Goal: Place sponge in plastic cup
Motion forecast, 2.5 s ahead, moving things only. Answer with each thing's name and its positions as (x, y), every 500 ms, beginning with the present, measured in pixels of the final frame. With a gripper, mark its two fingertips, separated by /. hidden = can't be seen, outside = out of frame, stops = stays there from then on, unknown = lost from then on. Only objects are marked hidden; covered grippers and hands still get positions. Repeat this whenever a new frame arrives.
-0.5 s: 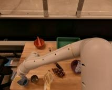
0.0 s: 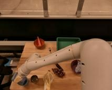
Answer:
blue-gray sponge: (15, 76) (17, 77) (17, 77) (18, 77) (18, 78) (19, 78)
robot's right gripper: (18, 77)/(18, 76) (19, 76)/(20, 76) (19, 78)/(21, 74) (18, 83)/(22, 70) stops

